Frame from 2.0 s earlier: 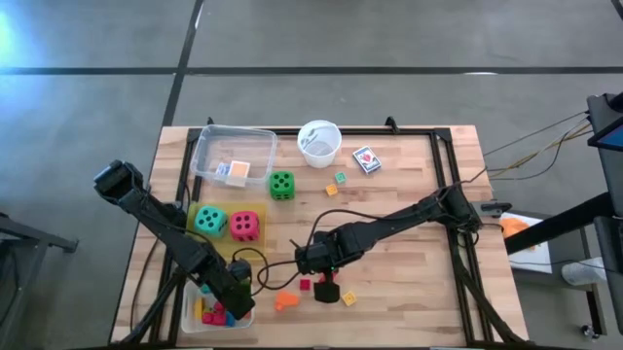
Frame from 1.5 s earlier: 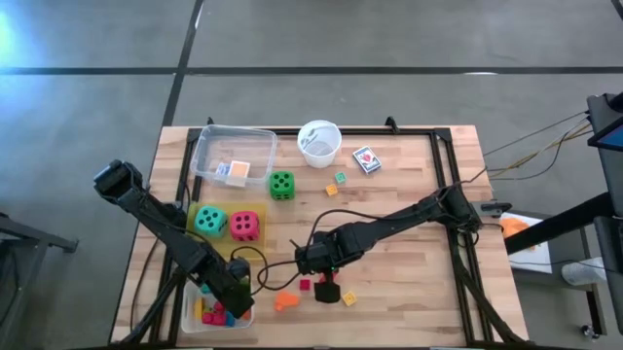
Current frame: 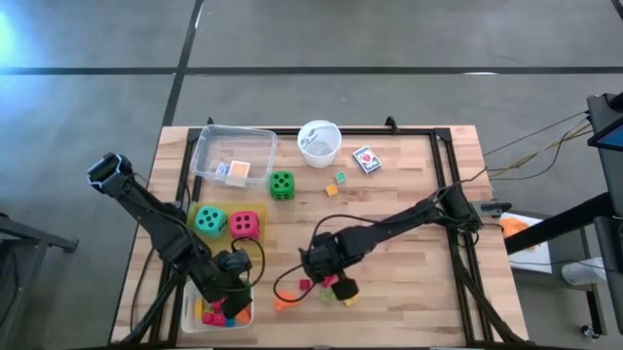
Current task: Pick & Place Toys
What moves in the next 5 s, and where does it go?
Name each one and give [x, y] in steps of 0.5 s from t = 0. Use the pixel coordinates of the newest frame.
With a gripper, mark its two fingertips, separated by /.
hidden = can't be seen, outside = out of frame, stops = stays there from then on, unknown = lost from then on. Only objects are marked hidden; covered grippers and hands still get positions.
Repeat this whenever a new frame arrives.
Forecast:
dark pink building block: [327, 277] [327, 277] hidden hidden hidden [319, 263] [314, 263] [312, 261] stops
robot's left gripper: [246, 290]/[251, 301] [247, 290]/[250, 299] [247, 290]/[251, 300] [246, 291]/[250, 300] [255, 295]/[258, 305] [287, 264]/[290, 278] [297, 256]/[298, 274] [301, 258]/[301, 274] [305, 250]/[306, 264] [305, 253]/[303, 272] [308, 246]/[307, 264]
robot's right gripper: [333, 286]/[323, 263] [336, 281]/[325, 260] [333, 282]/[324, 265] [334, 276]/[331, 269] [335, 275]/[332, 267] [325, 271]/[324, 262] [315, 272]/[315, 264] [313, 272]/[313, 264] [313, 271]/[313, 263] [310, 269]/[310, 261] [309, 268]/[309, 260]

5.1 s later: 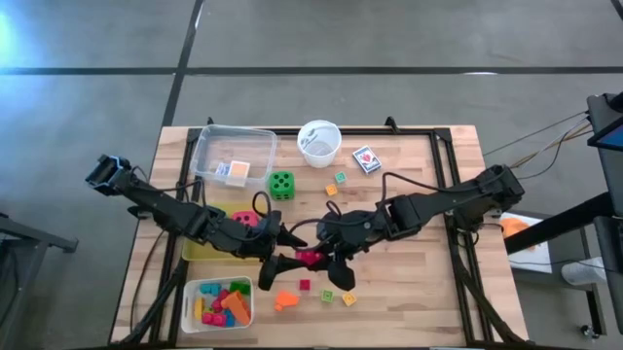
dark pink building block: [309, 258] [308, 258] [308, 259] [284, 271] [246, 288] [216, 297] hidden hidden hidden hidden [208, 304]
robot's left gripper: [308, 246]/[307, 264] [307, 254]/[307, 264] [309, 255]/[308, 263] [292, 271]/[291, 278] [246, 290]/[247, 297] [207, 286]/[210, 292] [205, 295]/[207, 302] [201, 295]/[203, 302] [204, 294]/[207, 302] [203, 295]/[207, 303] [195, 294]/[206, 314]
robot's right gripper: [309, 268]/[309, 260] [308, 268]/[307, 260] [308, 271]/[307, 258] [315, 276]/[316, 252] [327, 271]/[330, 247] [330, 271]/[334, 248] [334, 273]/[340, 251] stops

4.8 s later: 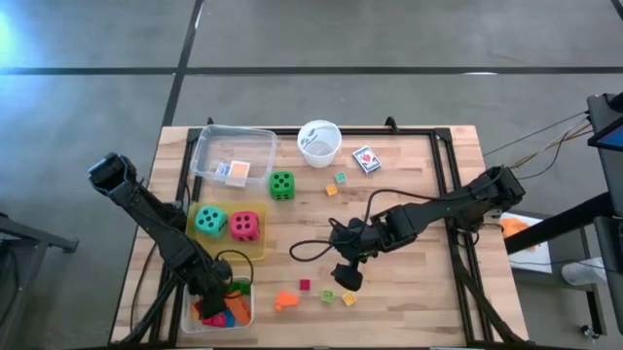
small yellow cube: [349, 298] [349, 298] [349, 298] hidden hidden hidden hidden [336, 260] [329, 248] stops
robot's left gripper: [201, 294]/[209, 309] [195, 299]/[207, 319] [203, 307]/[214, 328] [239, 297]/[244, 321] [265, 277]/[269, 302] [266, 277]/[270, 301] [267, 274]/[272, 297] [281, 252]/[295, 256] [304, 245]/[318, 246] [318, 248]/[331, 248] [323, 248]/[331, 249]
robot's right gripper: [332, 274]/[338, 252] [333, 274]/[338, 252] [348, 300]/[343, 274] [354, 308]/[346, 284] [354, 309]/[344, 287] [350, 298]/[347, 289] [349, 296]/[346, 288] [334, 266]/[335, 257] [325, 253]/[327, 243] stops

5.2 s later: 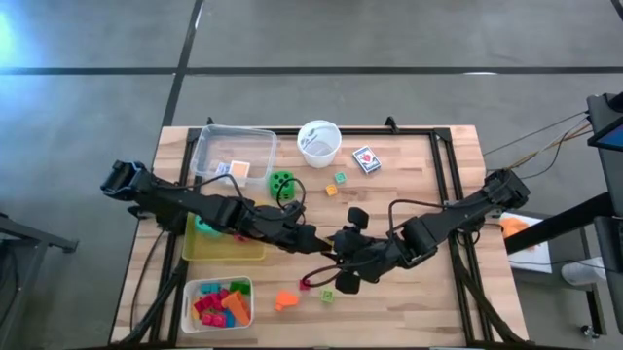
robot's left gripper: [324, 248]/[330, 249] [326, 247]/[329, 247] [320, 251]/[323, 254] [256, 271]/[259, 276] [229, 294]/[230, 300] [225, 303]/[226, 310] [222, 310]/[223, 317] [226, 308]/[226, 315] [223, 309]/[223, 315] [223, 308]/[223, 315] [223, 306]/[223, 321]
robot's right gripper: [323, 251]/[325, 241] [323, 251]/[325, 241] [321, 262]/[327, 237] [330, 270]/[336, 243] [333, 270]/[340, 244] [333, 270]/[340, 244] [332, 270]/[340, 244] [331, 269]/[340, 243] [331, 268]/[340, 243] stops

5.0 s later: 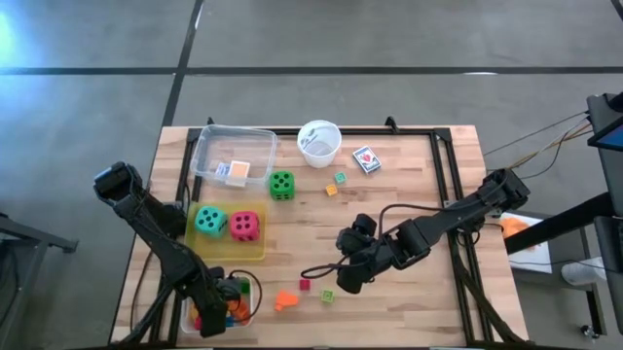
small light green cube: [327, 296] [327, 296] [327, 296] [327, 296] hidden hidden hidden hidden hidden hidden [308, 257]
robot's left gripper: [223, 306]/[223, 321] [224, 308]/[226, 332] [227, 304]/[230, 327] [240, 292]/[246, 315] [255, 281]/[261, 302] [258, 275]/[262, 298] [257, 276]/[262, 298] [256, 277]/[264, 295] [268, 274]/[282, 283] [288, 269]/[296, 274] [296, 260]/[303, 260]
robot's right gripper: [330, 264]/[338, 239] [331, 270]/[337, 244] [330, 281]/[333, 256] [328, 304]/[329, 278] [326, 310]/[328, 285] [327, 305]/[330, 289] [326, 303]/[329, 289] [327, 301]/[329, 293] [315, 289]/[317, 280] [307, 274]/[309, 264] [305, 263]/[307, 253]

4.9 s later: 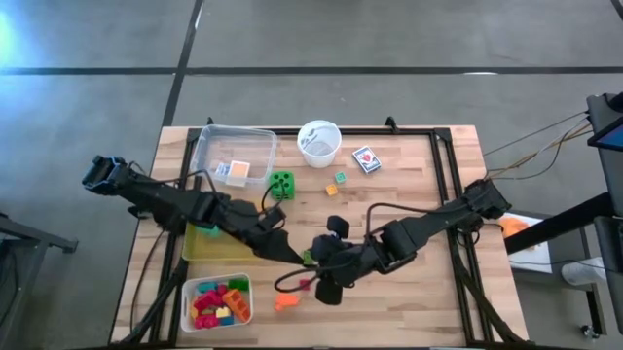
robot's left gripper: [296, 263]/[302, 263] [299, 255]/[307, 254] [302, 252]/[308, 251] [304, 253]/[307, 252] [302, 255]/[303, 256] [266, 262]/[268, 265] [216, 277]/[219, 282] [200, 285]/[204, 289] [198, 292]/[202, 296] stops
robot's right gripper: [305, 264]/[307, 254] [301, 258]/[303, 248] [300, 257]/[302, 247] [299, 254]/[300, 244] [296, 263]/[301, 238] [305, 267]/[313, 240] [310, 271]/[319, 245] stops

